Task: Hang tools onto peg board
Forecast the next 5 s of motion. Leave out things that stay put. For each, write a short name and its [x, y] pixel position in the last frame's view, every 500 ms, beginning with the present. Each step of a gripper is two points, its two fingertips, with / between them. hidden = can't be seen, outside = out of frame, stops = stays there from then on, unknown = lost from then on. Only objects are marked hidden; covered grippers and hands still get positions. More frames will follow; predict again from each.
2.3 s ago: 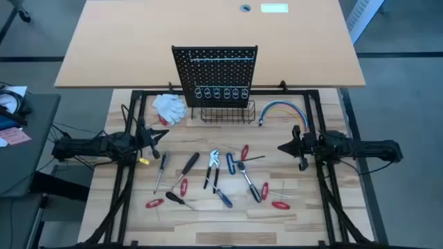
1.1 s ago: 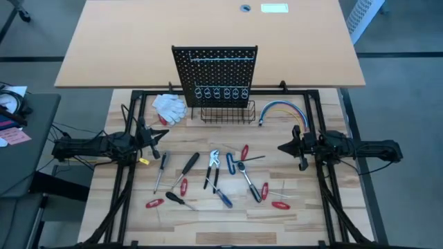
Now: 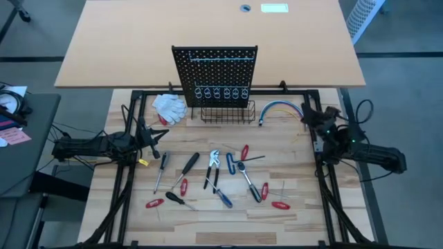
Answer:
ratchet wrench: [250, 182] [250, 182] [250, 182] [250, 182] [251, 182] [251, 179] [250, 157] [242, 121] [237, 111] stops
red T-handle hex key: [267, 192] [267, 192] [267, 192] [267, 191] [268, 190] [269, 188] [272, 184] stops
robot's right gripper: [301, 103]/[301, 103] [287, 105]/[287, 105] [262, 155]/[266, 152] [247, 188]/[255, 185] [246, 187]/[254, 183] [249, 179]/[250, 179] [249, 154]/[250, 153] [240, 122]/[240, 121] [233, 113]/[233, 112] [228, 112]/[229, 111] [230, 115]/[230, 113]

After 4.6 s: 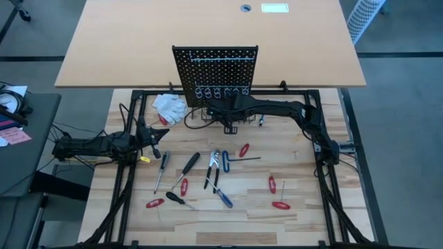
robot's right gripper: [229, 113]/[229, 111] [229, 115]/[229, 113] [228, 115]/[228, 113] [230, 112]/[230, 110] [230, 111]/[230, 107] [228, 113]/[229, 108] [228, 127]/[230, 122] [238, 156]/[242, 152] [212, 150]/[221, 145] [205, 161]/[215, 159] [209, 162]/[219, 158]

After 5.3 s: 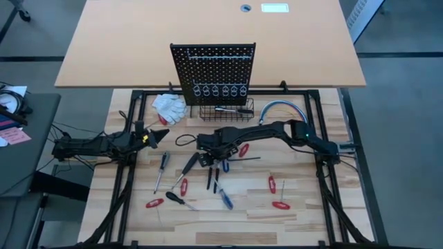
black-handled pliers: [215, 169] [218, 165] [221, 160] [222, 158] [221, 159] [220, 159] [221, 160] [220, 158] stops
blue-handled screwdriver: [224, 195] [227, 192] [230, 189] [231, 187] stops
robot's right gripper: [210, 164]/[219, 160] [219, 157]/[224, 152] [220, 150]/[224, 144] [217, 161]/[228, 155] [216, 161]/[228, 156] [213, 155]/[223, 147] [216, 161]/[226, 153] [219, 161]/[225, 156] [221, 156]/[224, 152] [218, 153]/[219, 151] [214, 162]/[220, 151]

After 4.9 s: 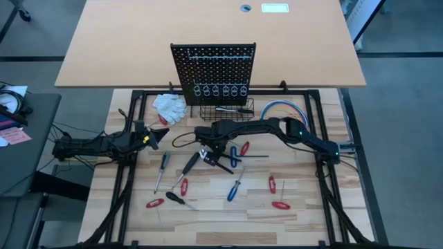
robot's right gripper: [214, 159]/[219, 149] [214, 165]/[221, 155] [208, 170]/[213, 158] [210, 169]/[213, 156] [215, 169]/[218, 156] [215, 168]/[218, 157] [220, 164]/[221, 160] [220, 159]/[220, 158] [222, 151]/[222, 148] [214, 152]/[220, 140] [217, 163]/[221, 149]

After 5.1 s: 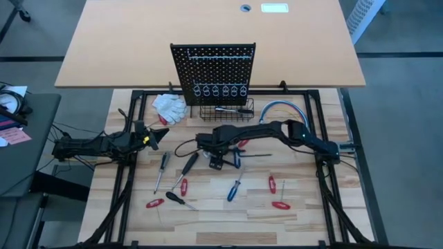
black-handled pliers: [221, 154] [221, 155] [221, 156] [217, 154] [216, 154] [217, 154] [218, 154] [220, 155] [225, 140] [233, 117] [232, 111]
robot's right gripper: [219, 163]/[223, 150] [225, 161]/[226, 154] [219, 157]/[220, 152] [214, 150]/[215, 147] [207, 152]/[210, 142] [204, 157]/[208, 146] [209, 158]/[211, 149] [214, 154]/[215, 152] [213, 147]/[214, 145] [220, 114]/[221, 111] [216, 109]/[216, 107]

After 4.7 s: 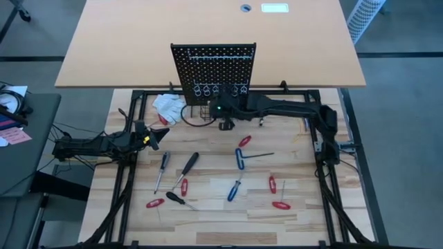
robot's left gripper: [169, 129]/[169, 129] [169, 129]/[169, 129] [169, 129]/[169, 129] [169, 129]/[169, 129] [169, 129]/[169, 129] [168, 129]/[168, 129] [169, 130]/[169, 130] [169, 131]/[169, 131] [165, 137]/[165, 137] [160, 158]/[163, 160] [150, 169]/[158, 172]
robot's right gripper: [217, 107]/[217, 104] [217, 111]/[216, 109] [218, 110]/[218, 107] [217, 114]/[217, 107] [214, 112]/[215, 101] [212, 123]/[215, 113] [219, 144]/[223, 135] [225, 146]/[231, 141] [236, 157]/[240, 152] [234, 145]/[238, 139] [235, 152]/[237, 146]

